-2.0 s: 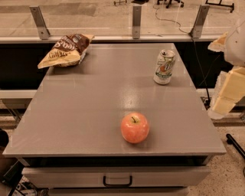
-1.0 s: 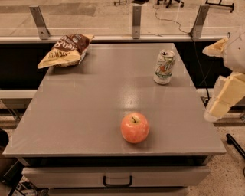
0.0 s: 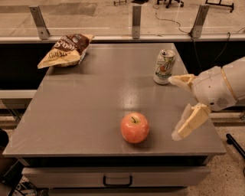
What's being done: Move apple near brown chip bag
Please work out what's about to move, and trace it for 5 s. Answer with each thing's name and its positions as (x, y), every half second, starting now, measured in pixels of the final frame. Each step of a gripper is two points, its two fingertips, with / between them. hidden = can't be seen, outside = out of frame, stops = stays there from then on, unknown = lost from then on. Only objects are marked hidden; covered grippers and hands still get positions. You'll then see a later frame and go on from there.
red apple: (135, 128) (135, 128) (135, 128) (135, 128) (135, 128) (133, 127) (132, 127) (132, 125) (132, 118) (130, 104) (128, 73)
robot gripper: (169, 79)/(175, 138) (159, 86)/(168, 146) (151, 90)/(163, 151) (144, 93)/(158, 153) (137, 96)/(154, 156) (132, 104)/(144, 150) (127, 113)/(135, 144) (127, 111)/(135, 142) (126, 103)/(134, 135) (126, 89)/(133, 120) (124, 60)/(130, 88)

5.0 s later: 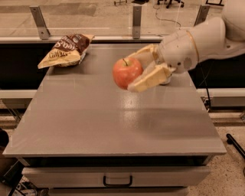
red apple: (128, 73) (127, 53) (126, 33) (127, 15) (125, 9) (120, 10) (110, 16) (106, 28) (102, 37) (98, 44) (98, 47)
robot gripper: (124, 60)/(130, 88) (124, 41)/(126, 68) (123, 22)/(122, 47) (125, 5)/(121, 28) (123, 0)/(119, 22) (118, 2)/(114, 22) (109, 8)/(105, 28) (106, 19)/(102, 39) (102, 29)/(98, 47) (98, 36)/(94, 53) (98, 39)/(95, 56)

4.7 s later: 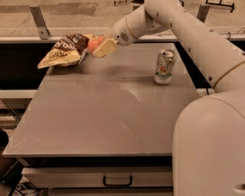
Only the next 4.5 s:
red apple: (97, 46) (99, 48) (99, 51) (97, 54) (97, 55) (98, 57) (97, 58) (96, 58) stops
robot gripper: (97, 38)/(94, 55) (99, 40)/(95, 56) (99, 43)/(95, 58) (97, 46)/(94, 60) (97, 47)/(93, 61) (98, 49)/(93, 64) (97, 50)/(93, 66) (96, 51)/(92, 67) (94, 49)/(90, 70) (93, 47)/(89, 73)

